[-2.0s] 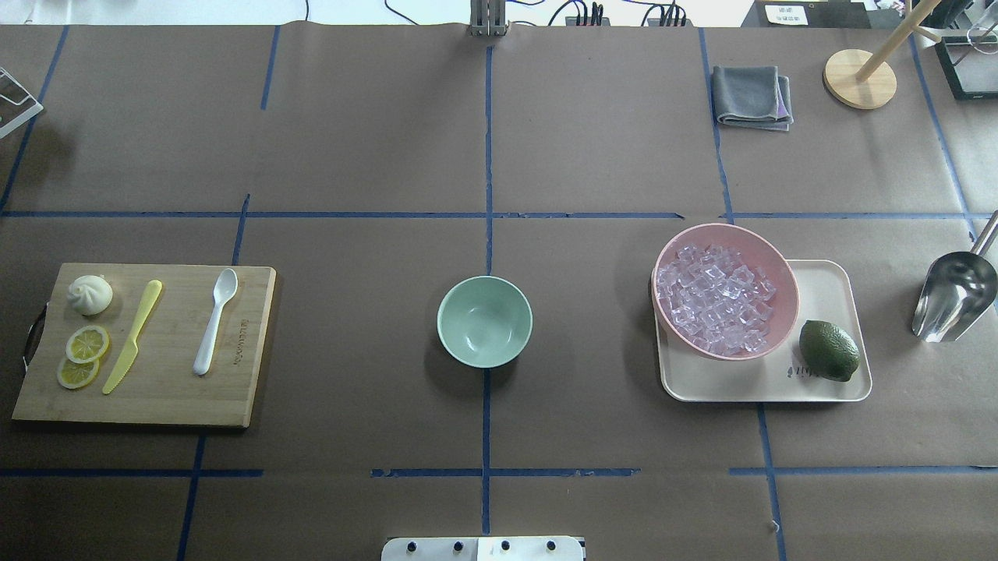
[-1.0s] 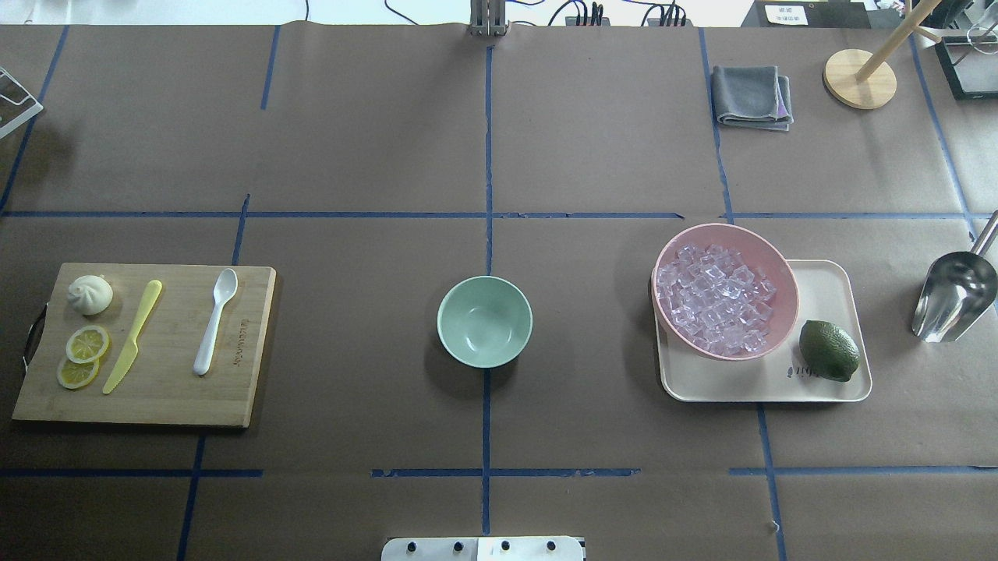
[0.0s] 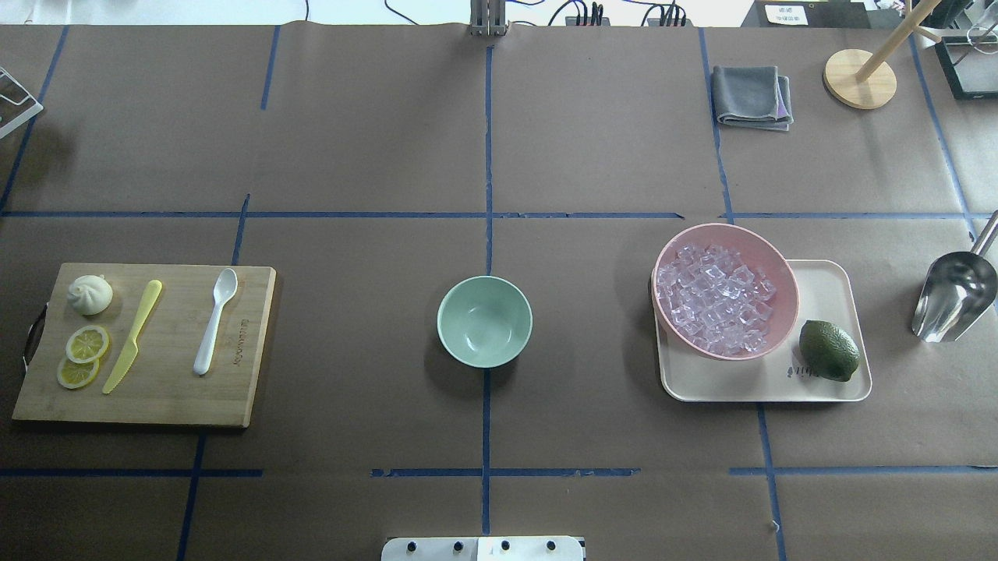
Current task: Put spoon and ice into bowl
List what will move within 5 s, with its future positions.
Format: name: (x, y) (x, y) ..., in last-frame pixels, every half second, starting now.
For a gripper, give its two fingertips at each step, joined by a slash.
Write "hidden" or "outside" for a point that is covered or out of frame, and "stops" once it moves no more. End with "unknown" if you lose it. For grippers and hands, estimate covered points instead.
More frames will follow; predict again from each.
white plastic spoon: (215, 318) (215, 318) (215, 318) (215, 318) (214, 320) (218, 321) (242, 313) (350, 302) (442, 312) (471, 344) (474, 340)
robot's left gripper: outside (57, 249)/(112, 261) (149, 285)/(203, 296) (190, 309)/(240, 320) (203, 317)/(238, 324) (219, 320)/(227, 322) (240, 309)/(249, 311) (349, 302)/(358, 305) (444, 312)/(454, 315) (462, 331)/(480, 337) (427, 315)/(483, 332)

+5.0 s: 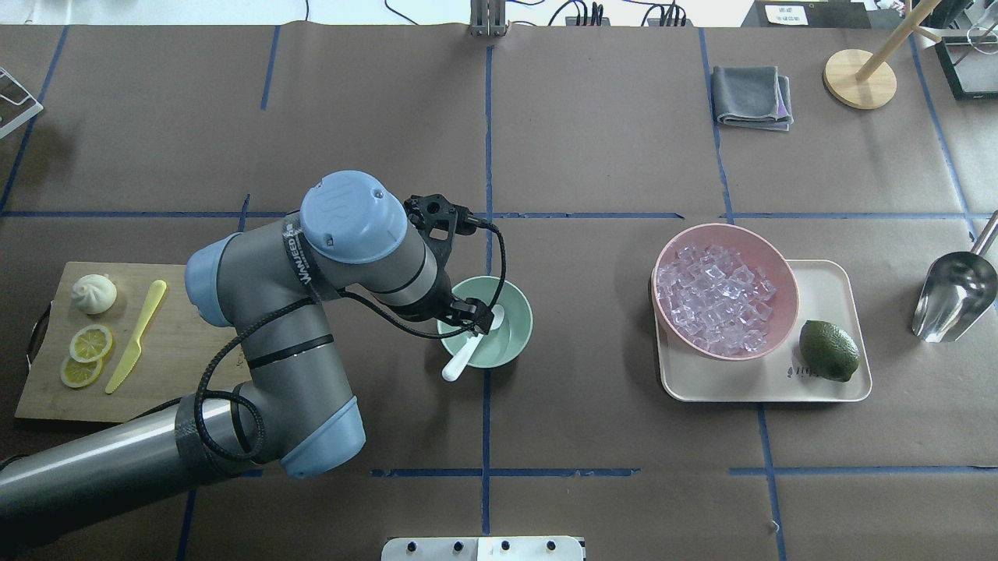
robot's left gripper: (421, 312)/(477, 329) (308, 266)/(362, 294) (112, 230)/(175, 253) outside outside outside stops
robot's right gripper: outside outside outside outside outside outside (905, 233)/(969, 234) (773, 233)/(837, 247) (713, 253)/(773, 269) (704, 278)/(748, 289) (708, 282)/(751, 293)

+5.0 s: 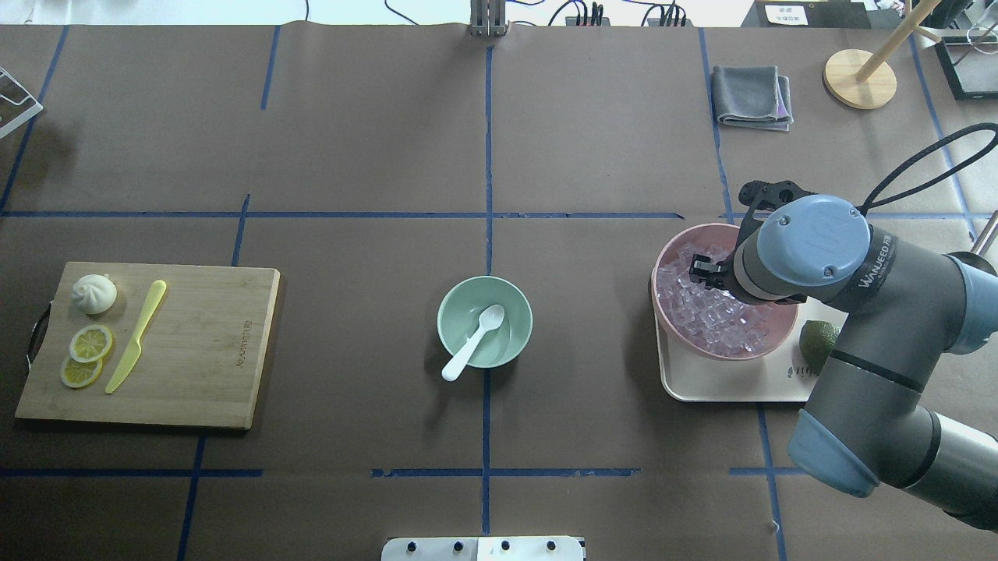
robot's right gripper: (708, 283)/(751, 293) (719, 286)/(738, 290) (708, 277)/(724, 281) (643, 263)/(660, 267) (555, 272)/(571, 276) (500, 292)/(515, 296) (496, 308)/(512, 312) (490, 313)/(505, 318) (486, 316)/(502, 322) (460, 307)/(517, 327) (457, 281)/(516, 301)

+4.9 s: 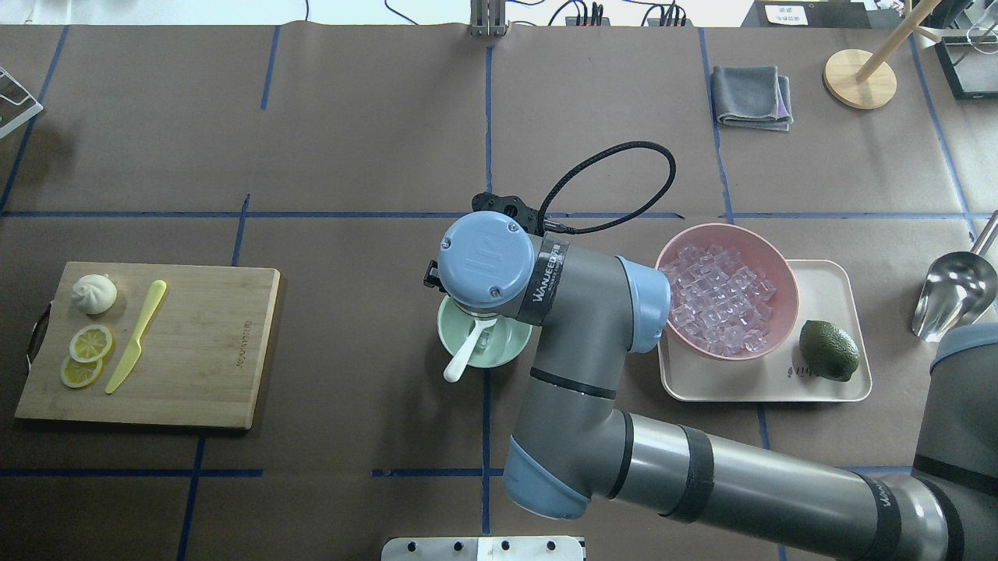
robot's right gripper: (455, 289)/(513, 310) (509, 224)/(571, 238) (653, 141)/(719, 141) (846, 107)/(911, 95) outside outside outside stops

